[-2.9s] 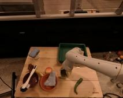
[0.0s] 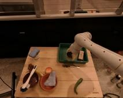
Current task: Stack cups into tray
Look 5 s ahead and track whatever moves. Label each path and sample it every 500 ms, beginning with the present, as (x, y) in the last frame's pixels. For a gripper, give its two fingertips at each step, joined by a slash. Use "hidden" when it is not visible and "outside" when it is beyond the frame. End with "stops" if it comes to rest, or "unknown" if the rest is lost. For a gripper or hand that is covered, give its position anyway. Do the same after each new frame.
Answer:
small glass jar with dark top: (70, 56) (70, 56) (71, 56) (71, 54) (71, 53) (71, 53) (70, 53) (70, 53) stops
robot's right gripper: (70, 57)/(69, 57) (70, 57)/(70, 57) (71, 57)/(70, 56) (71, 57)/(70, 56) (71, 54)/(71, 53) (71, 54)/(71, 53) (70, 54)/(70, 54) (71, 57)/(68, 52) (73, 59)/(67, 49) (73, 58)/(67, 49) (73, 58)/(67, 49)

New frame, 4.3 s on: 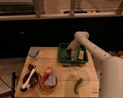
robot's right gripper: (73, 58)/(67, 49) (73, 58)/(67, 49) (74, 58)/(68, 48) (76, 56)/(70, 46) (76, 55)/(71, 45) stops

